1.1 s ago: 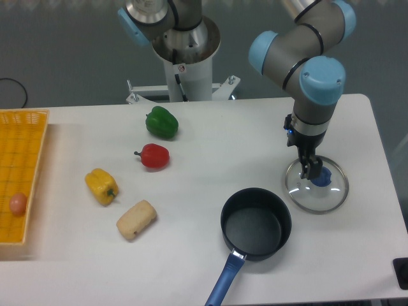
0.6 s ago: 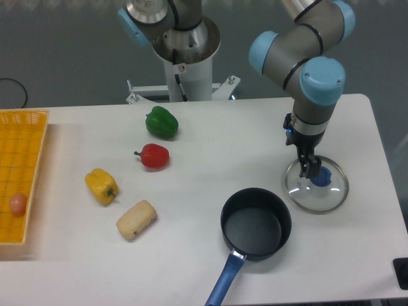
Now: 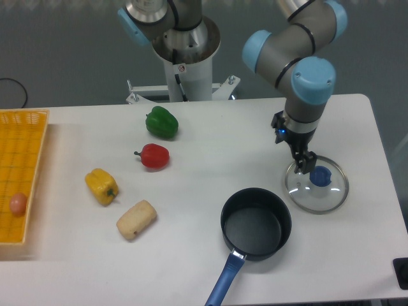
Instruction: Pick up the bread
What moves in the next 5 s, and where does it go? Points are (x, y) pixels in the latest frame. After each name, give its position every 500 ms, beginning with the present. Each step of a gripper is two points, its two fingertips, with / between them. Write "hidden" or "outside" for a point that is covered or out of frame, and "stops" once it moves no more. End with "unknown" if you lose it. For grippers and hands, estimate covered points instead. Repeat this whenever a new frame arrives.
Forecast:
beige bread loaf: (136, 219) (136, 219) (136, 219) (136, 219) (136, 219) (136, 219) (137, 220) (138, 220) (146, 216) (178, 196) (196, 185)
gripper: (298, 169)/(280, 142) (274, 193)/(251, 167) (270, 202)/(248, 176) (213, 214)/(192, 188) (174, 230)/(155, 204) (156, 228)/(139, 202) (152, 226)/(135, 200) (150, 221)/(142, 209) (151, 214)/(146, 207) (179, 198)/(174, 191) (234, 170)/(229, 162)

